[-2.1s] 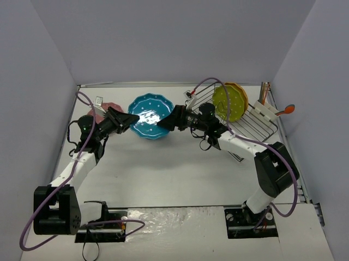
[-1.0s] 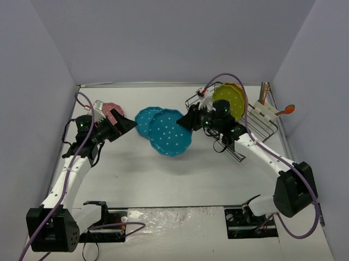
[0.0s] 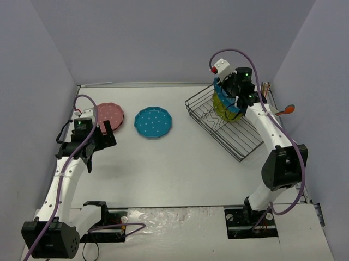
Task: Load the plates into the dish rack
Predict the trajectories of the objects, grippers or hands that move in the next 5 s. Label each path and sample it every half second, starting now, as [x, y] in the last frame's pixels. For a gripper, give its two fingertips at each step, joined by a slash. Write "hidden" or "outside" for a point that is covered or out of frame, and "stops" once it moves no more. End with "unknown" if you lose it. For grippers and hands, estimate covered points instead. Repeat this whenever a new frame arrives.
blue dotted plate: [227, 96] [224, 100] [223, 107] stops
blue dotted plate: [153, 122] [153, 122] [153, 122] [153, 122] [153, 122] [153, 122] [153, 122] [154, 122] [156, 134] [156, 139] [155, 140]
robot's left gripper: [92, 145]/[113, 139] [92, 145]/[113, 139] [93, 145]/[113, 139] [94, 145]/[115, 140] [112, 144]/[130, 136] [128, 133]/[142, 125] [134, 132]/[139, 129] [137, 129]/[139, 128] [138, 143]/[139, 142] [139, 143]/[140, 142] [140, 147]/[141, 146]
robot's right gripper: [227, 84]/[230, 82] [224, 89]/[227, 86] [223, 97]/[227, 94] [221, 90]/[238, 81] [220, 97]/[241, 93] [198, 118]/[215, 112] [197, 122]/[213, 116] [181, 130]/[196, 126] [168, 141]/[181, 145] [163, 147]/[174, 154] [160, 143]/[168, 152]

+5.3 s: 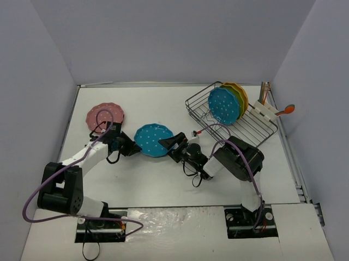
blue dotted plate: [154, 140] [154, 142] [155, 144] [156, 145] [176, 122] [206, 101] [226, 101] [221, 107] stops
robot's left gripper: [140, 150]/[141, 149] [141, 152]/[142, 151] [142, 158]/[143, 156] [142, 164]/[148, 157] [125, 147]/[140, 136] [89, 143]/[110, 136] [85, 149]/[107, 142] [84, 149]/[106, 142] [84, 149]/[106, 142] [85, 150]/[106, 143] [90, 142]/[104, 128]
robot's right gripper: [159, 141]/[166, 150] [159, 142]/[165, 150] [165, 149]/[166, 151] [167, 146]/[170, 147] [180, 126]/[184, 127] [222, 86]/[226, 84] [229, 93]/[232, 90] [222, 98]/[225, 95] [219, 100]/[225, 95] [217, 92]/[236, 82] [212, 101]/[231, 99]

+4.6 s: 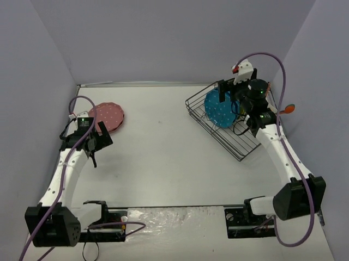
pink dotted plate: [105, 117] [105, 117] [106, 117] [114, 116] [129, 115] [126, 115] [123, 121] stops
pink dotted plate: [106, 119] [106, 119] [106, 118] [114, 118] [130, 117] stops
robot's left gripper: [86, 152]/[106, 142] [91, 140]/[104, 126] [95, 135]/[104, 125] [100, 129]/[101, 128] [115, 127]/[116, 126] [110, 124]/[111, 123] [108, 131]/[109, 130] [104, 133]/[111, 127] [104, 137]/[114, 124] [110, 131]/[117, 119] [113, 126]/[114, 123]
robot's right gripper: [219, 88]/[240, 80] [208, 105]/[225, 103] [204, 111]/[220, 108] [205, 111]/[221, 109] [204, 113]/[220, 110] [203, 114]/[219, 111] [201, 115]/[217, 111] [200, 116]/[216, 112] [198, 117]/[214, 113] [197, 118]/[213, 113] [194, 120]/[210, 115]

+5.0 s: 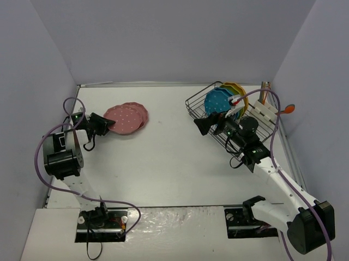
pink dotted plate: [123, 120] [121, 119] [125, 112] [137, 115] [143, 119] [148, 123] [191, 112] [216, 99] [218, 102] [216, 112] [216, 113]
robot's left gripper: [113, 126]/[114, 123] [111, 124]/[112, 122] [115, 117]/[116, 114] [126, 118]/[127, 116] [131, 121]/[132, 119] [130, 129]/[136, 122] [104, 135]/[121, 126] [91, 144]/[110, 136] [90, 146]/[109, 138] stops
robot's right gripper: [195, 120]/[210, 115] [187, 122]/[202, 116] [165, 122]/[178, 120] [153, 118]/[164, 119] [154, 117]/[157, 117] [161, 119]/[163, 119] [199, 102]/[202, 101] [219, 90]/[222, 88] [220, 93]/[223, 91] [217, 104]/[220, 101] [213, 104]/[224, 96]

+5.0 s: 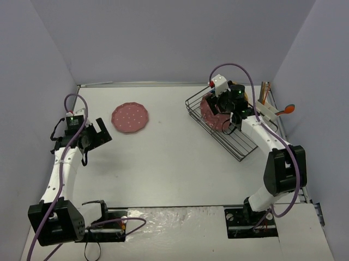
pink dotted plate: [130, 117] [130, 117] [130, 117] [130, 117] [134, 120] [141, 135] [143, 138] [145, 141] [147, 141] [150, 141] [155, 139]
robot's left gripper: [92, 147]/[110, 138] [102, 145]/[117, 133] [108, 129]/[118, 120] [114, 128]/[118, 125] [119, 130]/[120, 129] [126, 143]/[127, 142] [130, 145]/[131, 144] [132, 152]/[133, 150] [134, 156]/[135, 154] [136, 161]/[137, 159] [128, 162]/[140, 149]
robot's right gripper: [212, 104]/[225, 95] [215, 92]/[236, 85] [201, 112]/[216, 109] [190, 120]/[204, 114] [173, 128]/[185, 125] [158, 141]/[169, 146] [152, 145]/[162, 152] [150, 142]/[159, 149] [152, 143]/[158, 148] [157, 149]/[159, 150] [165, 140]/[167, 141]

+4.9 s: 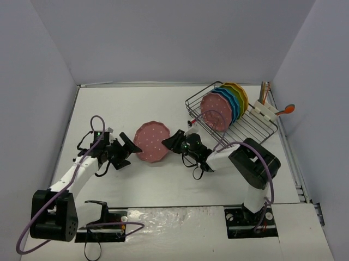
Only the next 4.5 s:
pink dotted plate: [152, 142] [175, 117] [212, 102] [219, 106] [214, 110] [212, 114] stops
robot's left gripper: [129, 162]/[141, 150] [100, 142]/[119, 134] [86, 146]/[109, 141] [84, 147]/[107, 142] [84, 147]/[107, 142] [84, 147]/[106, 142] [83, 147]/[106, 142] [75, 143]/[100, 137] [77, 151]/[101, 146] [78, 151]/[101, 145]
robot's right gripper: [164, 141]/[166, 142] [187, 112]/[191, 111] [225, 95]/[229, 93] [224, 99]/[227, 97] [218, 103]/[221, 100] [212, 110]/[217, 107] [211, 102]/[230, 94] [248, 106]/[273, 110] [257, 130]/[282, 135] [257, 133]/[282, 139]

